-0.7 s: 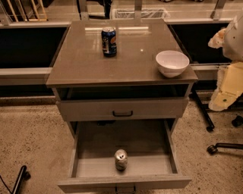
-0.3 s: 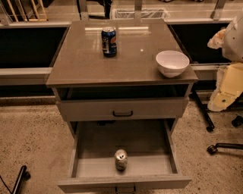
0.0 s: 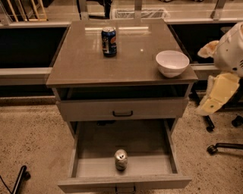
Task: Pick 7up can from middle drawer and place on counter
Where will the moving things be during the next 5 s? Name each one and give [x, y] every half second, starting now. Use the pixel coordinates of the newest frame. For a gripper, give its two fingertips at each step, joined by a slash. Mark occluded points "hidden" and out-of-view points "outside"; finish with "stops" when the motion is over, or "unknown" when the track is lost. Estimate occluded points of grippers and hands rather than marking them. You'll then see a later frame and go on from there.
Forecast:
robot gripper with yellow fingers: [199, 54]/[197, 113] [176, 73]/[174, 129] [161, 88]/[157, 141] [150, 101]/[144, 150] [139, 114]/[131, 159] [132, 113]/[125, 157] [124, 115]/[118, 159] [114, 119]/[111, 162] [115, 126]/[112, 167] [120, 132]/[117, 171] [119, 134]/[117, 172]

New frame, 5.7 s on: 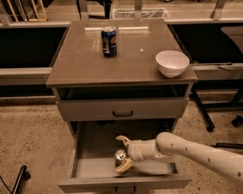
silver 7up can: [121, 160] [121, 160] [121, 161] [121, 158] [118, 148] [109, 125] [107, 103] [113, 82] [118, 69] [121, 59] [121, 56]
robot gripper with yellow fingers: [116, 138]/[116, 171] [116, 142]/[116, 171] [115, 150]/[115, 165] [114, 148]/[115, 162] [111, 138]/[110, 152] [100, 114]/[100, 129] [97, 91]/[99, 107] [102, 68]/[103, 84] [108, 53]/[108, 67] [112, 43]/[111, 54] [116, 36]/[111, 52]

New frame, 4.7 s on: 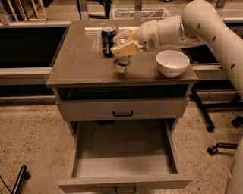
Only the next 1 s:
robot gripper with yellow fingers: [114, 39]/[112, 50] [118, 34]/[111, 53] [122, 29]/[110, 56]

